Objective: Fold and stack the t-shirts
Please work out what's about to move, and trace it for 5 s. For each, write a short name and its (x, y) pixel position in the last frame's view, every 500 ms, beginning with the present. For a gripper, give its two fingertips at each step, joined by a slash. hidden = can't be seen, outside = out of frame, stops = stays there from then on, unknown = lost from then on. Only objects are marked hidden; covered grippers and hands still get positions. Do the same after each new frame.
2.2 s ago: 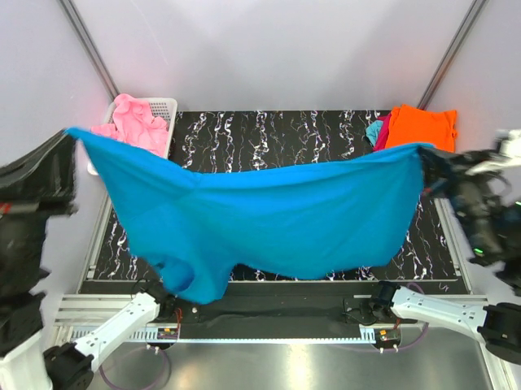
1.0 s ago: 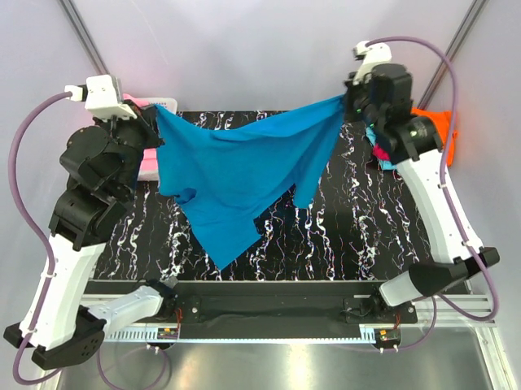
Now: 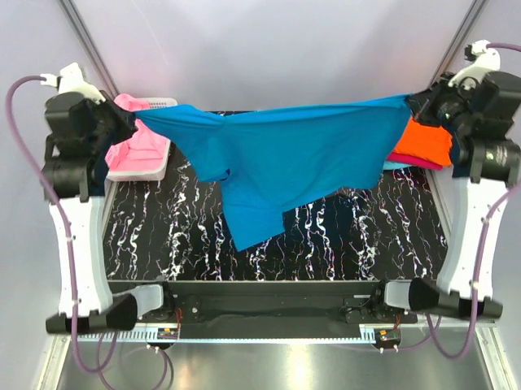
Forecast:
blue t-shirt: (274, 153) (272, 175) (269, 196) (286, 215) (288, 195) (291, 192) (290, 196) (292, 203) stops
robot's left gripper: (132, 113)/(132, 113) (99, 135)/(99, 135) (94, 90)/(94, 90) (181, 130)/(181, 130) (218, 110)/(218, 110) (208, 135)/(208, 135) (200, 137)/(200, 137) (205, 156)/(205, 156) (207, 163)/(207, 163) (210, 176)/(210, 176) (198, 194)/(204, 192)
robot's right gripper: (409, 98)/(409, 98) (432, 118)/(432, 118) (432, 103)/(432, 103) (366, 147)/(366, 147) (354, 130)/(354, 130) (358, 123)/(358, 123) (356, 134)/(356, 134) (362, 137)/(362, 137) (363, 151)/(363, 151) (366, 159)/(366, 159) (365, 164)/(374, 172)

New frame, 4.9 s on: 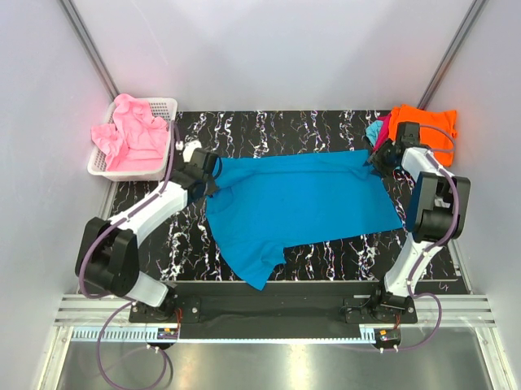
robot's left gripper: (205, 188)/(208, 187) (211, 196)/(218, 193) (232, 165)/(244, 161) (225, 169)/(235, 165) (230, 170)/(235, 168) (233, 176)/(233, 176) (237, 175)/(237, 175) (232, 190)/(240, 187) (233, 169)/(241, 166) (234, 174)/(238, 172) (235, 180)/(235, 180)
robot's right gripper: (365, 165)/(371, 171) (363, 162)/(371, 169) (343, 167)/(351, 173) (341, 168)/(349, 174) (340, 170)/(348, 176) stops

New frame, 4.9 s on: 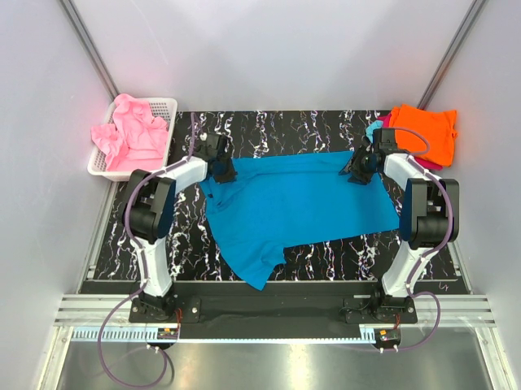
blue t-shirt: (293, 206) (294, 208) (295, 208) (294, 208) (290, 207) (286, 197) (282, 194) (281, 198) stops
robot's left gripper: (235, 179)/(235, 179) (248, 192)/(248, 192) (236, 205)/(242, 204) (241, 174)/(247, 172) (231, 189)/(236, 186) (230, 169)/(234, 166) (220, 165)/(223, 162) (222, 171)/(226, 167) (223, 177)/(229, 174) (223, 225)/(229, 223) (215, 230)/(220, 229)
robot's right gripper: (340, 174)/(348, 179) (341, 174)/(349, 180) (344, 175)/(353, 181) (336, 184)/(344, 188) (328, 187)/(335, 191) (326, 183)/(333, 187) (325, 185)/(332, 189) (330, 191)/(337, 195) (330, 183)/(338, 187) (332, 201)/(341, 205) (334, 207)/(342, 211)

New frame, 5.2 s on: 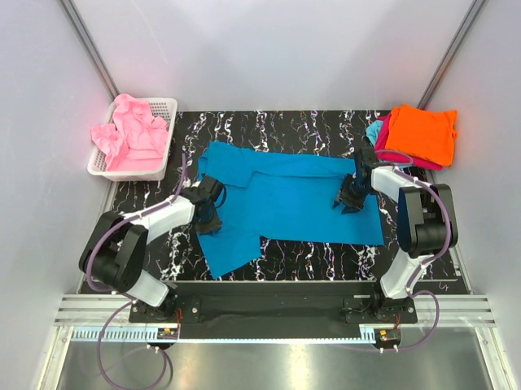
blue t-shirt: (281, 202) (280, 205) (280, 206) (280, 206) (280, 206) (280, 206) (280, 206) (280, 206) (280, 208) (279, 210) (278, 212)
robot's left gripper: (210, 233)/(215, 231) (199, 237)/(205, 236) (211, 204)/(218, 200) (221, 186)/(226, 182) (221, 181)/(225, 177) (220, 182)/(224, 178) (219, 184)/(223, 181) (219, 184)/(223, 181) (219, 185)/(220, 184) (216, 190)/(217, 190) (210, 189)/(213, 186)
robot's right gripper: (334, 208)/(342, 212) (342, 209)/(349, 213) (346, 178)/(355, 183) (348, 187)/(356, 192) (356, 187)/(364, 192) (359, 188)/(361, 189) (360, 186)/(364, 188) (363, 188)/(363, 188) (372, 181)/(372, 181) (369, 193)/(369, 194) (363, 187)/(382, 200)

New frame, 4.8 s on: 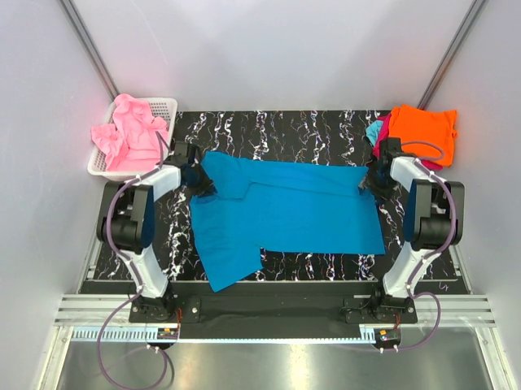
blue t-shirt: (278, 212) (278, 212) (278, 212) (278, 212) (278, 211) (277, 200) (277, 192) (277, 186) (276, 192) stops
robot's left gripper: (213, 193)/(216, 191) (215, 209)/(220, 207) (203, 250)/(208, 246) (203, 246)/(211, 242) (214, 233)/(222, 230) (224, 214)/(231, 210) (218, 190)/(225, 186) (212, 206)/(218, 202) (207, 209)/(214, 205) (207, 249)/(216, 244) (199, 263)/(208, 258)
robot's right gripper: (362, 194)/(376, 202) (359, 207)/(372, 216) (344, 219)/(356, 227) (333, 223)/(352, 232) (331, 215)/(349, 223) (327, 199)/(344, 206) (323, 180)/(339, 186) (325, 192)/(341, 199) (326, 203)/(343, 210) (329, 208)/(346, 215) (329, 210)/(346, 216)

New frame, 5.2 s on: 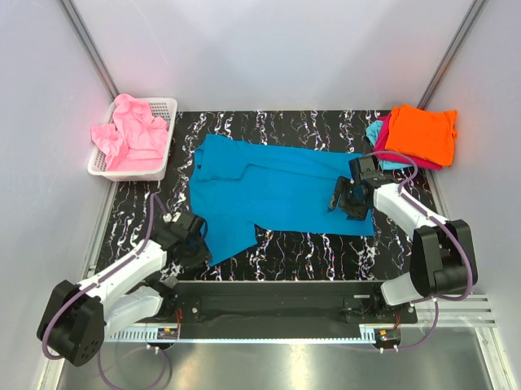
robot's left gripper: (202, 264)/(210, 260) (214, 260)/(214, 260) (210, 257)/(210, 257) (208, 248)/(208, 248) (209, 247)/(209, 247) (209, 247)/(209, 247) (207, 247)/(207, 247) (199, 247)/(199, 247) (194, 249)/(194, 249) (190, 240)/(190, 240) (187, 223)/(187, 223)
robot's right gripper: (329, 210)/(346, 217) (329, 211)/(346, 218) (337, 214)/(355, 225) (354, 224)/(368, 237) (366, 234)/(374, 243) (368, 228)/(370, 231) (371, 230)/(371, 230) (374, 232)/(374, 232) (373, 236)/(373, 236) (375, 230)/(375, 230) (378, 217)/(378, 217)

